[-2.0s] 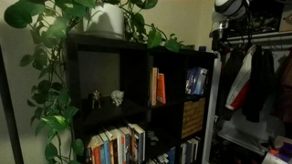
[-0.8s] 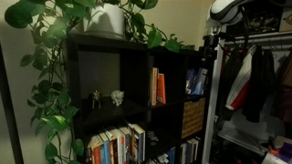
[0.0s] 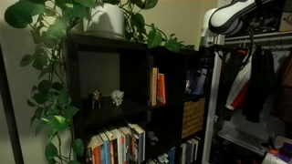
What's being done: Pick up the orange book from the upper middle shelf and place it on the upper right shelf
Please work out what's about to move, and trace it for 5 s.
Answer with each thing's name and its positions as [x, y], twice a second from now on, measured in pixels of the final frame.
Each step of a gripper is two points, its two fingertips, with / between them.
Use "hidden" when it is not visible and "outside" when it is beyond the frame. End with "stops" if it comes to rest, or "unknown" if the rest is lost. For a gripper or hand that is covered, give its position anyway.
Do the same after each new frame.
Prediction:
gripper: [207, 75]/[199, 76] [207, 75]/[199, 76] [196, 74]/[188, 76] [188, 80]/[179, 82] [187, 81]/[178, 83] [176, 84]/[167, 84] [172, 81]/[162, 81] [168, 81]/[158, 81] [164, 83]/[157, 84] [161, 84]/[158, 84] [161, 84]/[159, 84]

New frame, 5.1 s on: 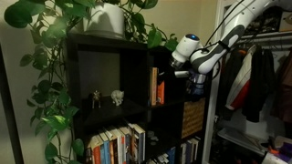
orange book: [160, 88] [162, 87] [167, 85] [171, 84] [172, 85] [175, 88] [183, 88] [190, 83] [195, 82] stops
gripper: [161, 84]/[159, 84] [163, 82]/[161, 82] [168, 79]/[166, 79] [175, 79]/[173, 79] [176, 80]/[174, 80] [179, 84]/[176, 84] [188, 83]/[186, 83] [194, 78]/[192, 78] [201, 77]/[199, 77] stops

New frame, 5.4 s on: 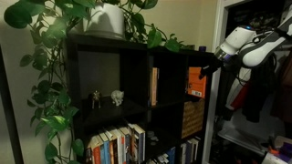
orange book: [197, 82] [198, 84] [196, 83] [193, 83] [190, 84] [189, 84] [193, 82] [197, 80] [195, 79] [192, 79] [189, 80]
gripper: [202, 78]/[200, 78] [202, 79]/[200, 79] [201, 79]/[199, 80] [196, 79]/[194, 79] [193, 81]/[191, 81] [190, 81]/[188, 81] [198, 78]/[196, 78] [204, 76]/[202, 76] [199, 75]/[197, 75] [194, 74]/[192, 74] [192, 77]/[190, 77]

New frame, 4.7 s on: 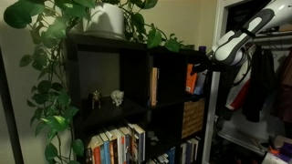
orange book: [190, 78] [189, 81] [190, 81] [191, 82] [190, 82] [190, 84] [192, 86] stops
gripper: [193, 74]/[191, 74] [192, 78]/[190, 77] [194, 78]/[192, 78] [194, 78]/[192, 78] [192, 78]/[190, 78] [193, 77]/[189, 77] [198, 77]/[190, 76] [199, 77]/[191, 77] [204, 75]/[195, 75] [204, 74]/[195, 75] [203, 77]/[196, 78]

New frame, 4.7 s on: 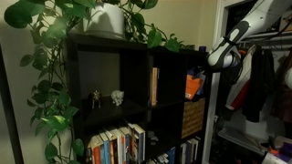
gripper: [203, 74]/[195, 75] [203, 78]/[198, 79] [201, 79]/[200, 79] [202, 81]/[201, 81] [206, 82]/[206, 82] [210, 82]/[210, 82] [212, 85]/[212, 85] [211, 88]/[210, 88] [206, 88]/[206, 88] [204, 89]/[204, 89] [202, 89]/[201, 89]

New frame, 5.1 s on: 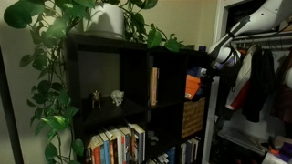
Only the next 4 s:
orange book: [193, 87] [193, 87] [193, 87] [191, 86] [189, 85] [188, 84] stops
gripper: [201, 88]/[201, 88] [202, 89]/[201, 89] [201, 90]/[200, 90] [198, 91]/[198, 91] [189, 91]/[188, 91] [184, 88]/[184, 88] [188, 85]/[186, 85] [194, 85]/[189, 86] [196, 86]/[194, 87]

